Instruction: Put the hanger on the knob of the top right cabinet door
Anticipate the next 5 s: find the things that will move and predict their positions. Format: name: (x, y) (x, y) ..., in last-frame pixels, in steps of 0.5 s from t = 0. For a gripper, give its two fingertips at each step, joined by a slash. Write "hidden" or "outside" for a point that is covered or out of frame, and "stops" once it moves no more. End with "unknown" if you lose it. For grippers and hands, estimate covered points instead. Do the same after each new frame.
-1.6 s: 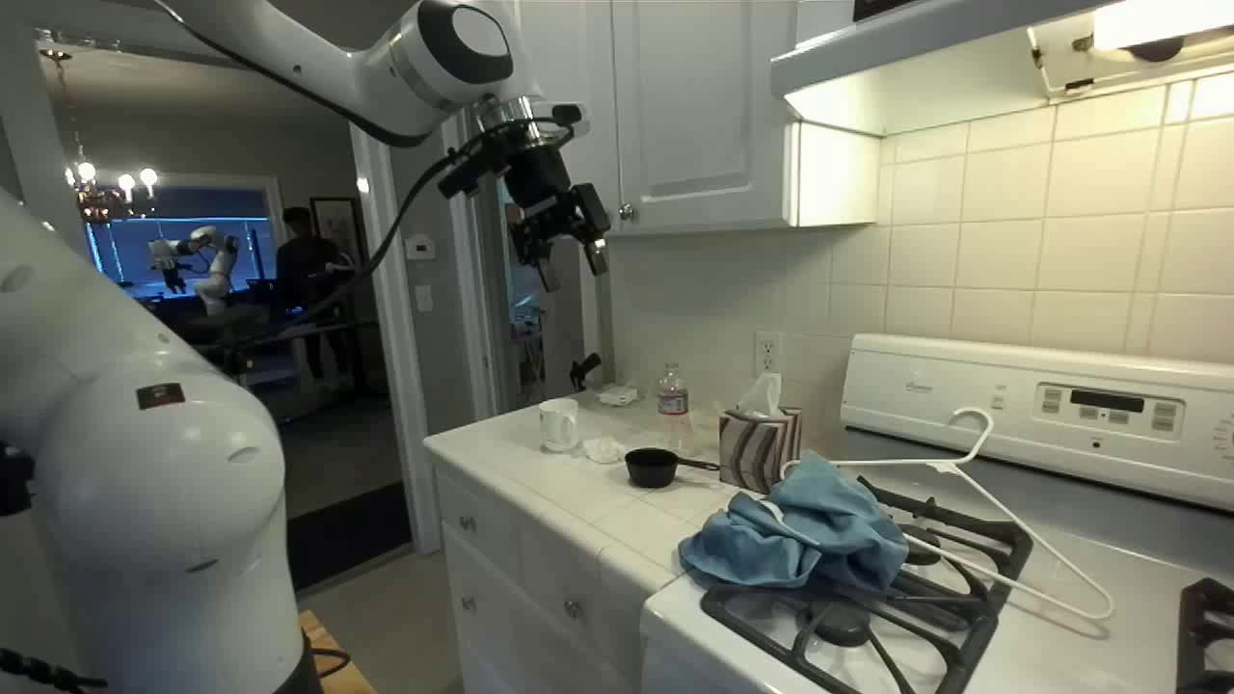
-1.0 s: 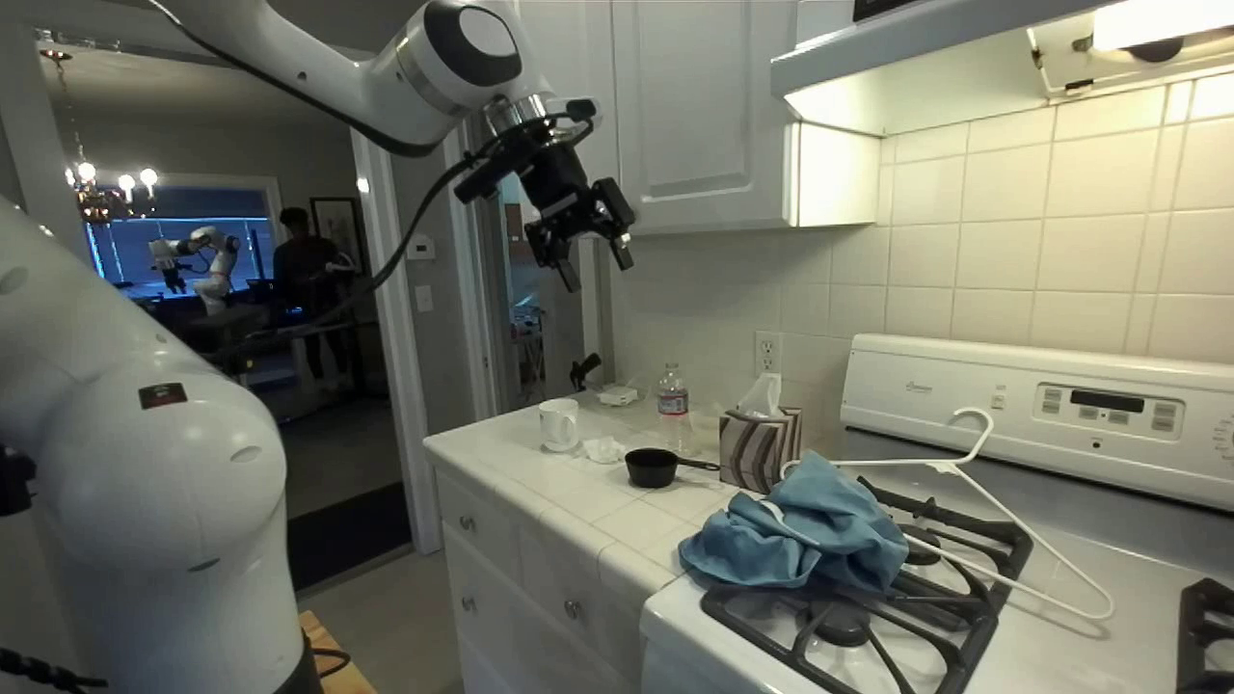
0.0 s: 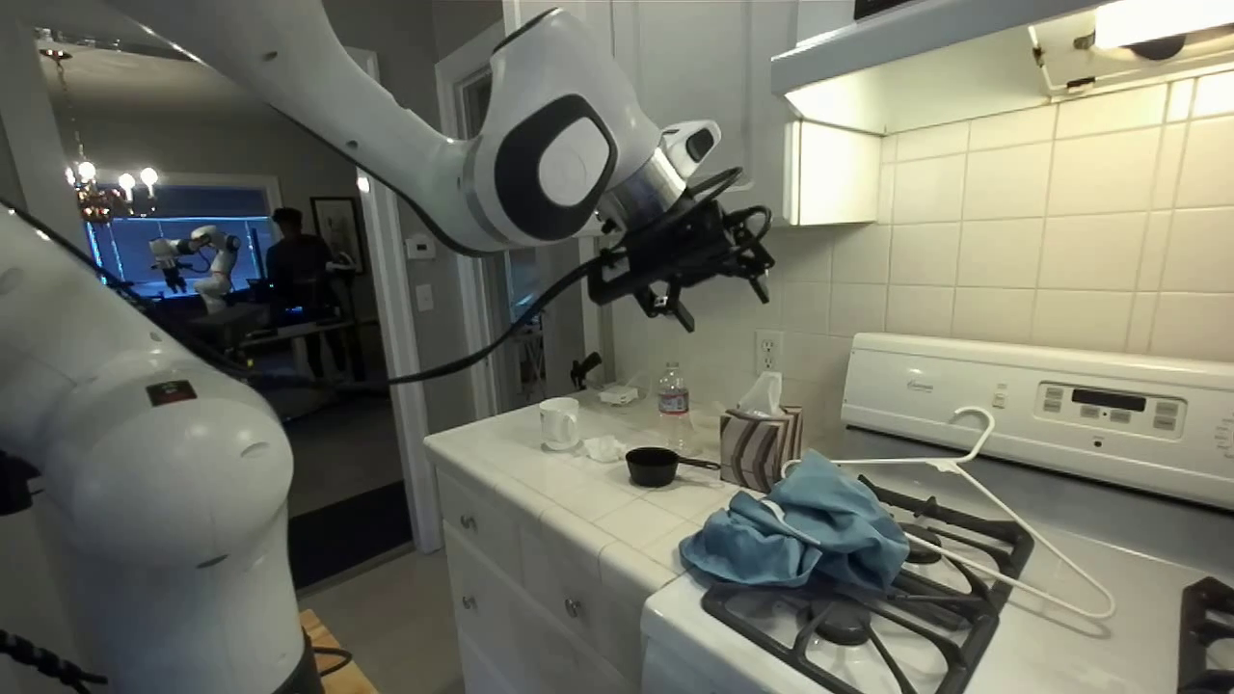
gripper: (762, 298)/(695, 326) (793, 316)/(720, 338) (920, 349)/(821, 355) (961, 334)/(862, 339) (963, 340)/(863, 343) (982, 380)/(881, 373) (1033, 426)/(929, 409) (1085, 451)/(981, 427) (1102, 441)/(1001, 417) (1125, 453)/(1018, 439) (1095, 443)/(1004, 443)

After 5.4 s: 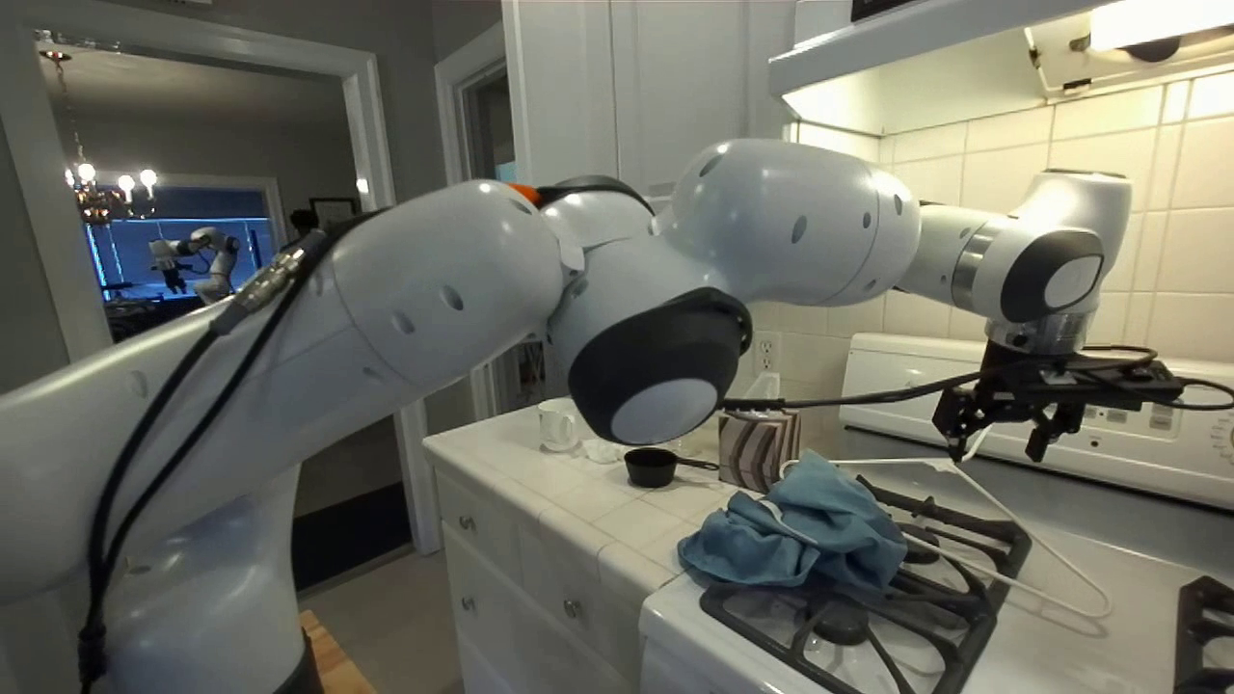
gripper: (1034, 460)/(959, 461) (1022, 493)/(951, 490) (1023, 490)/(951, 488) (1021, 493)/(948, 494) (1021, 486)/(947, 489) (1021, 501)/(945, 500) (1037, 500)/(960, 506) (1022, 482)/(955, 497) (996, 472)/(947, 496) (970, 487)/(948, 499) (954, 495)/(951, 497)

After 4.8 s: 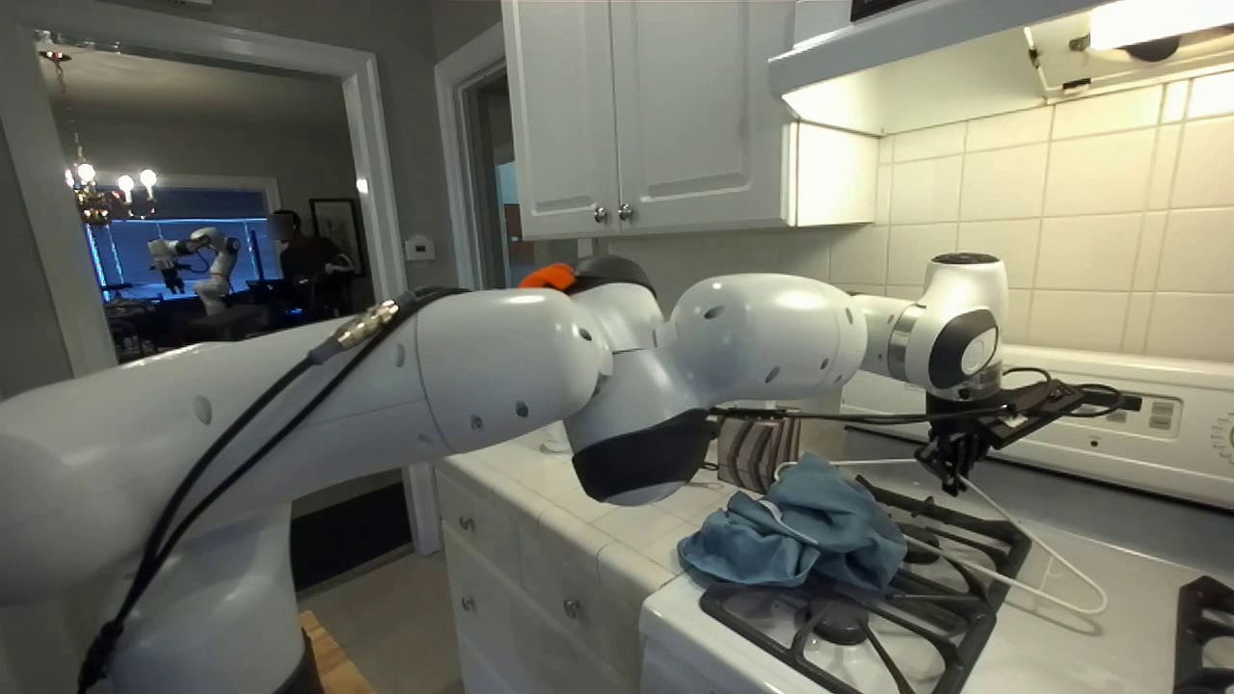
white plastic hanger: (945, 511) (932, 509) (936, 499) (932, 466) (862, 457) (822, 476) (799, 502) (745, 520) (677, 536) (606, 554) (578, 529)
gripper: (960, 491)/(952, 495) (947, 500)/(943, 502) (972, 495)/(967, 495) (988, 466)/(982, 466) (904, 463)/(899, 462) (849, 483)/(844, 482) (833, 519)/(829, 516) (788, 538)/(785, 536) (699, 556)/(697, 554) (634, 591)/(632, 591) (617, 509)/(614, 512)

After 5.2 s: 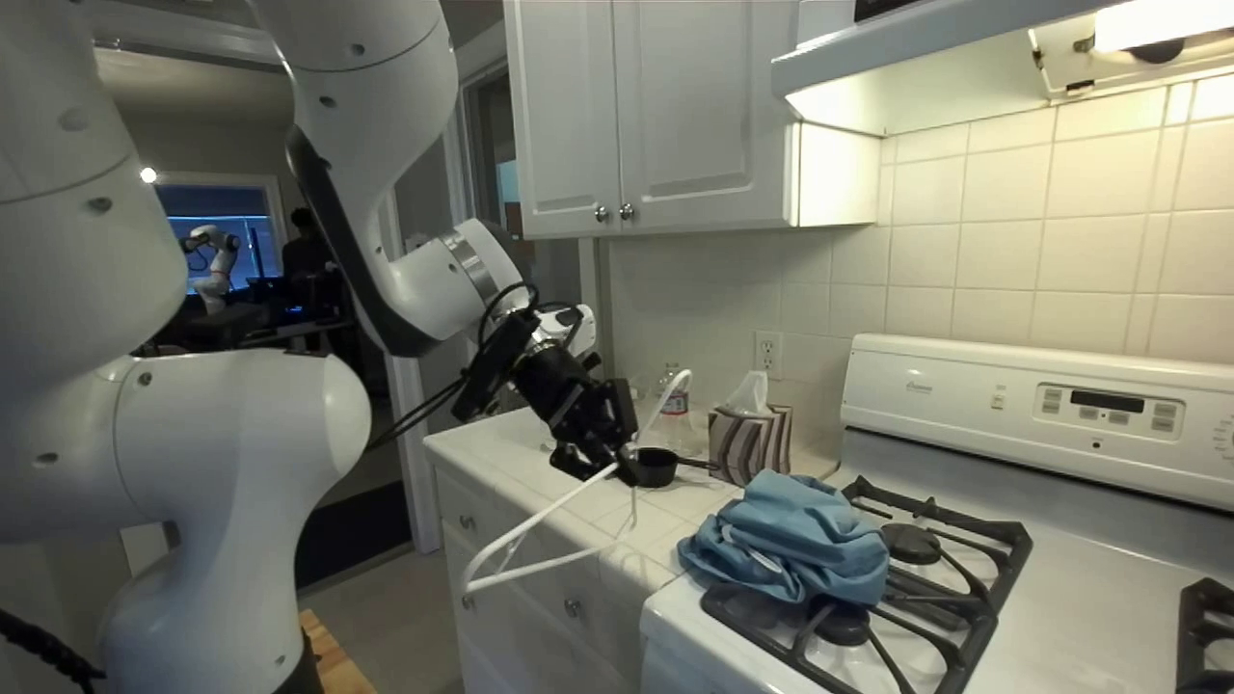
white plastic hanger: (582, 503) (772, 476) (918, 446) (963, 434) (955, 415) (930, 317) (852, 249) (775, 224) (712, 220) (650, 216) (644, 220)
gripper: (642, 478)/(639, 483) (809, 435)/(805, 442) (897, 398)/(896, 406) (928, 381)/(927, 389) (923, 382)/(922, 390) (916, 284)/(915, 291) (818, 193)/(819, 198) (730, 183)/(731, 188) (682, 177)/(683, 182) (642, 179)/(643, 184) (637, 185)/(638, 190)

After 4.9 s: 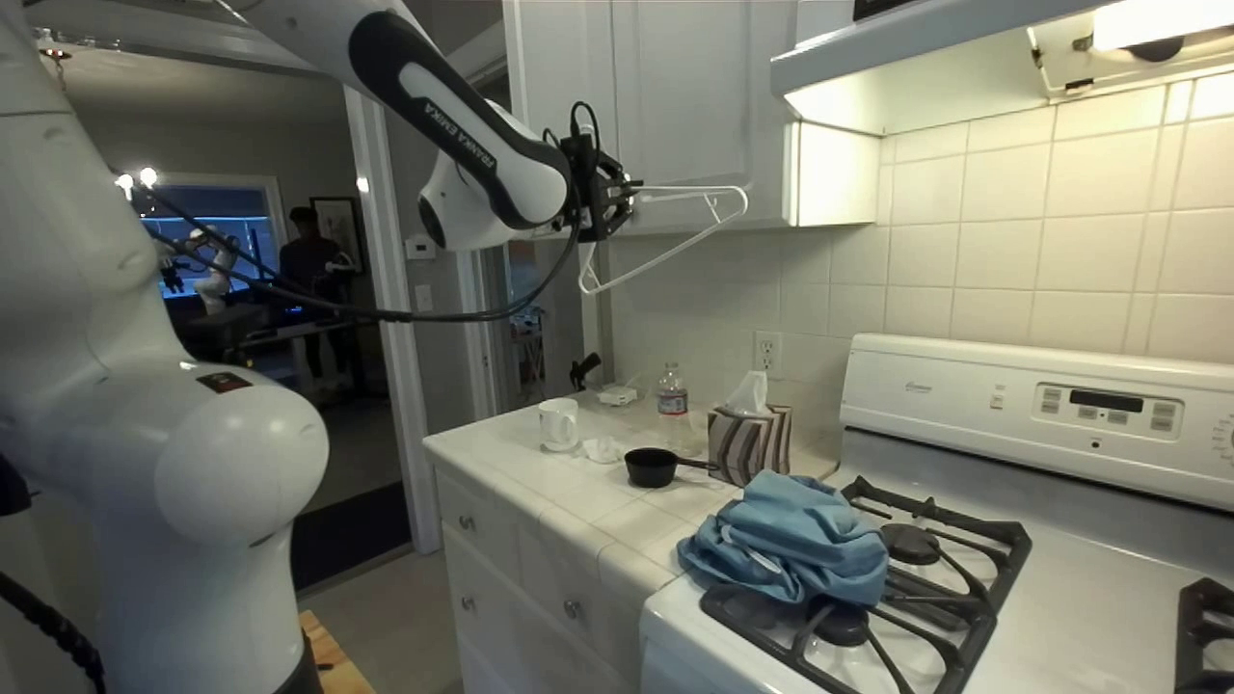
white plastic hanger: (644, 220) (644, 220) (644, 222) (642, 233) (643, 243) (662, 247) (673, 259) (669, 264) (666, 270) (664, 272) (656, 267)
gripper: (637, 185)/(638, 190) (637, 185)/(638, 190) (639, 186)/(639, 191) (642, 189)/(642, 193) (650, 220)/(649, 224) (672, 221)/(670, 224) (688, 243)/(687, 246) (686, 263)/(685, 267) (673, 255)/(672, 259) (673, 257)/(672, 260) (658, 250)/(657, 253)

